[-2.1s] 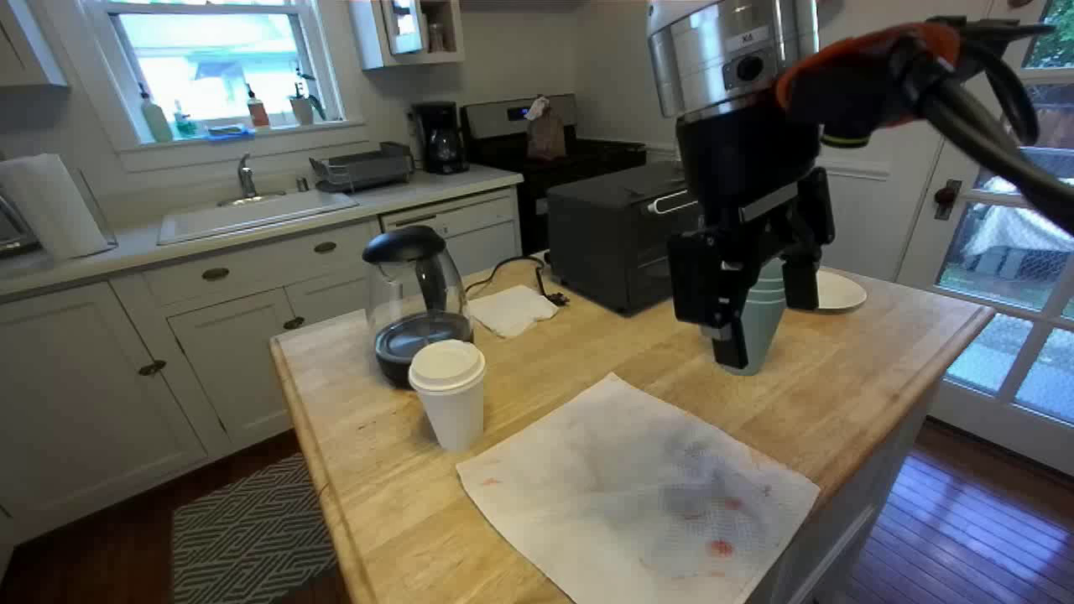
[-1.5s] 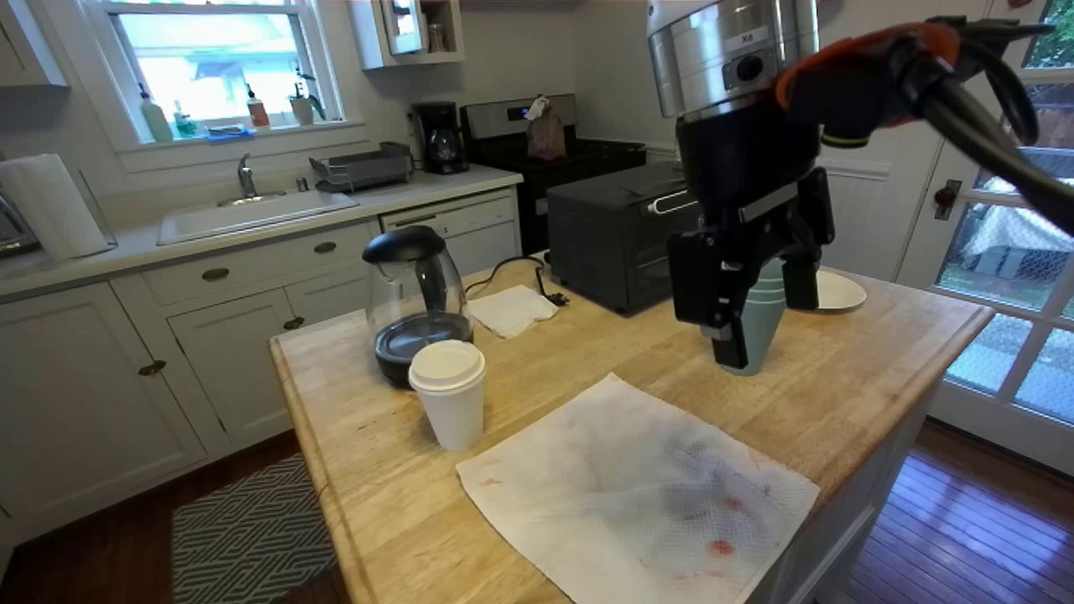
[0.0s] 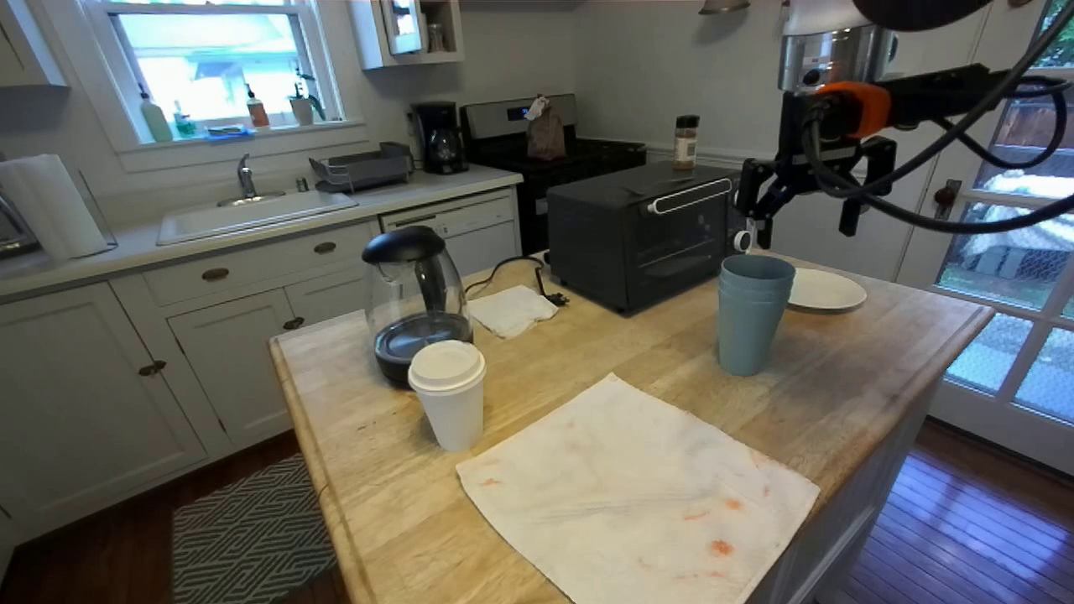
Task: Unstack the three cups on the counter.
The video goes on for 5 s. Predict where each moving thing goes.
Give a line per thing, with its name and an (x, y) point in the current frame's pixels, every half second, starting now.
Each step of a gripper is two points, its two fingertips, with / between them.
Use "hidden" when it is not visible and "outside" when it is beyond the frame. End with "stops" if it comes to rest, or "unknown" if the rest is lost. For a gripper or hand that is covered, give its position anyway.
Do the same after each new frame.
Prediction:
teal plastic cup: (752, 305) (752, 305) (752, 305) (752, 305) (750, 305) (745, 302) (739, 298) (735, 291) (735, 283) (734, 251) (735, 213)
teal plastic cup: (750, 315) (750, 315) (750, 315) (750, 315) (748, 315) (743, 312) (738, 308) (733, 301) (733, 293) (732, 261) (733, 223)
teal plastic cup: (747, 325) (747, 325) (747, 325) (747, 325) (746, 325) (741, 322) (734, 320) (728, 320) stops
gripper: (843, 233)/(767, 245) (848, 248)/(775, 255) (840, 260)/(768, 265) (825, 275)/(767, 276) (797, 280)/(779, 280) (788, 275)/(784, 275) (779, 271)/(776, 271) (776, 267)/(773, 267) (774, 260)/(771, 260) (777, 224)/(773, 224) (781, 184)/(778, 184)

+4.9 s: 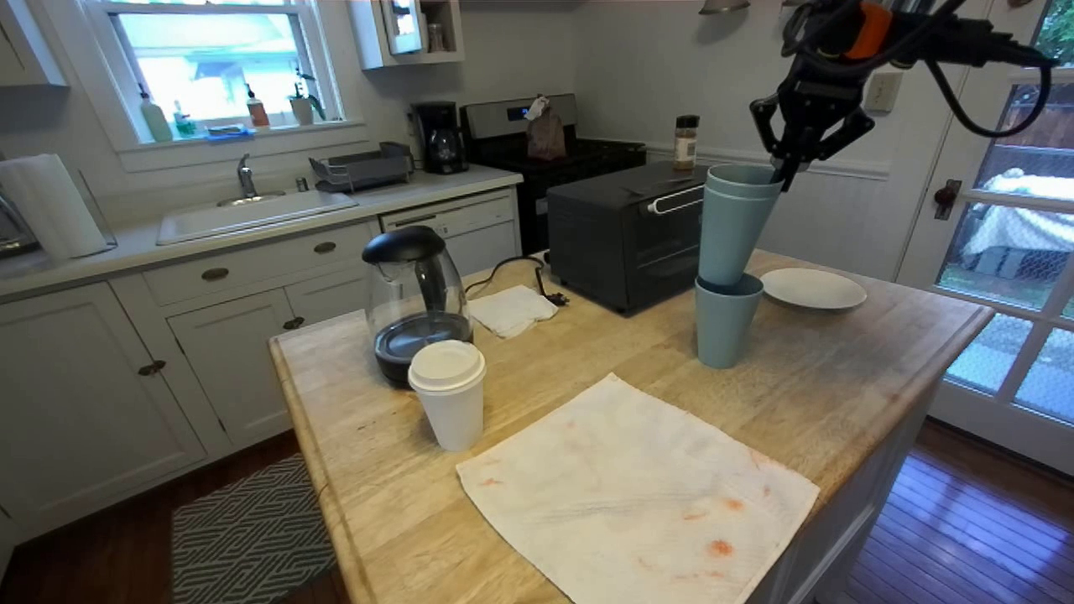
teal plastic cup: (735, 216) (731, 201) (729, 219) (734, 272) (739, 330) (737, 347) (734, 346) (732, 333) (734, 334) stops
teal plastic cup: (733, 226) (729, 212) (726, 231) (732, 286) (739, 341) (736, 357) (732, 356) (730, 345) (732, 345) stops
gripper: (781, 189)/(778, 188) (781, 170)/(777, 170) (770, 169)/(766, 169) (782, 233)/(778, 233) (783, 295)/(779, 295) (779, 318)/(776, 318) (777, 316)/(771, 316) (776, 304)/(773, 303) (777, 296)/(775, 296) (788, 301)/(764, 301) (815, 302)/(752, 301)

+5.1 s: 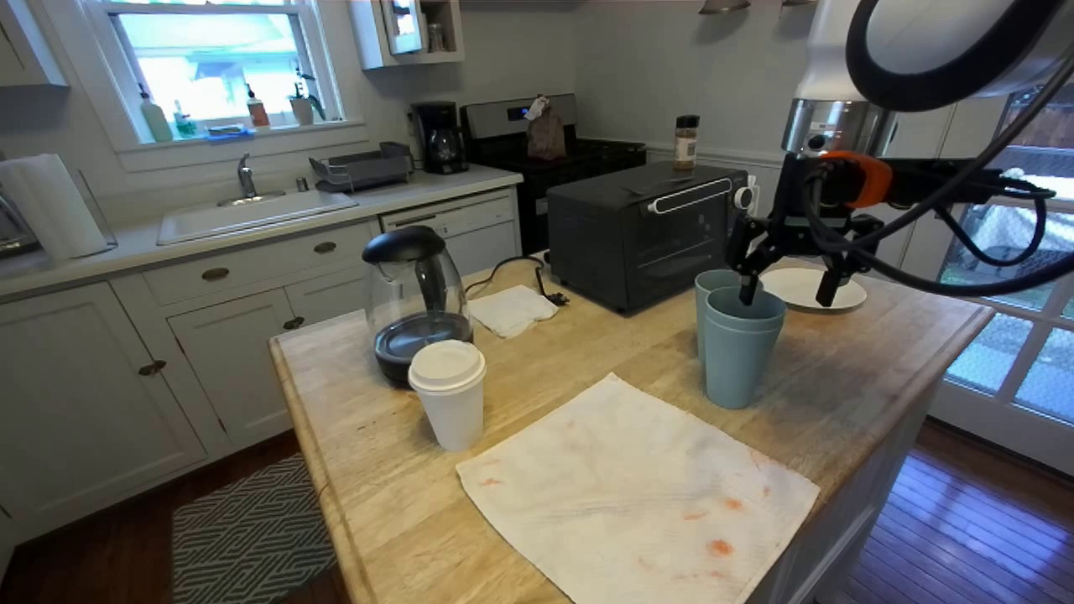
teal plastic cup: (738, 341) (738, 340) (735, 337) (728, 327) (726, 325) (725, 309) (723, 272) (734, 220) (792, 205) (839, 238) (842, 286)
gripper: (819, 303)/(749, 302) (800, 312)/(761, 312) (778, 307)/(775, 307) (769, 293)/(766, 293) (771, 297)/(768, 297) (768, 283)/(766, 283) (769, 239)/(766, 238) (786, 184)/(783, 184) (849, 156)/(846, 155) (903, 195)/(900, 195) (893, 254)/(890, 253)

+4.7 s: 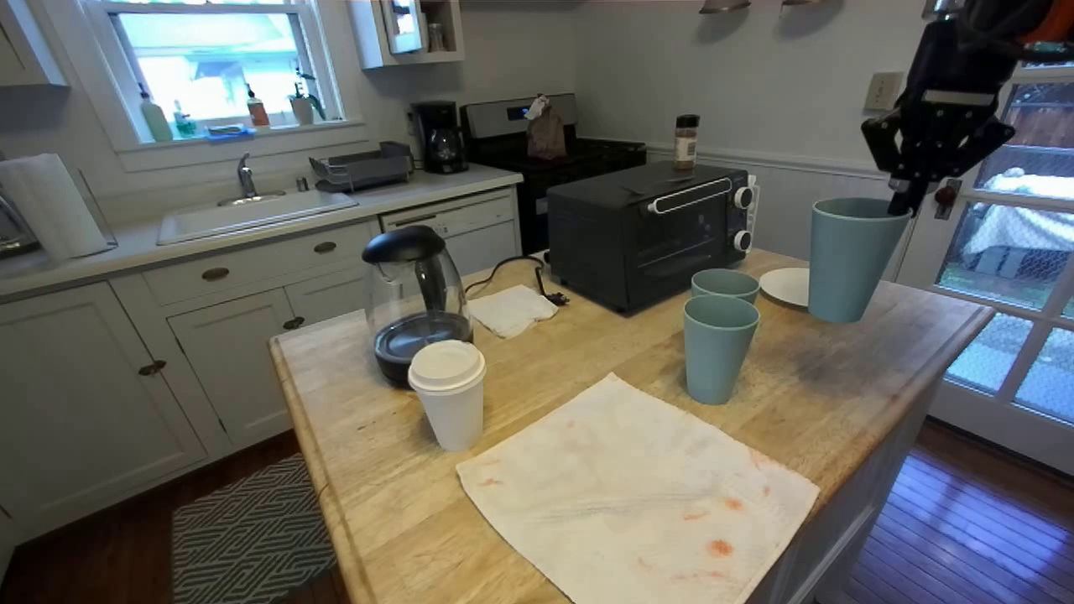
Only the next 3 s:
teal plastic cup: (849, 257) (838, 301) (835, 317) (832, 331) (829, 344) stops
gripper: (904, 216)/(901, 216) (888, 269)/(885, 268) (878, 298)/(875, 298) (871, 310)/(868, 310) (878, 299)/(845, 297) (888, 234)/(821, 226) (904, 163)/(830, 153)

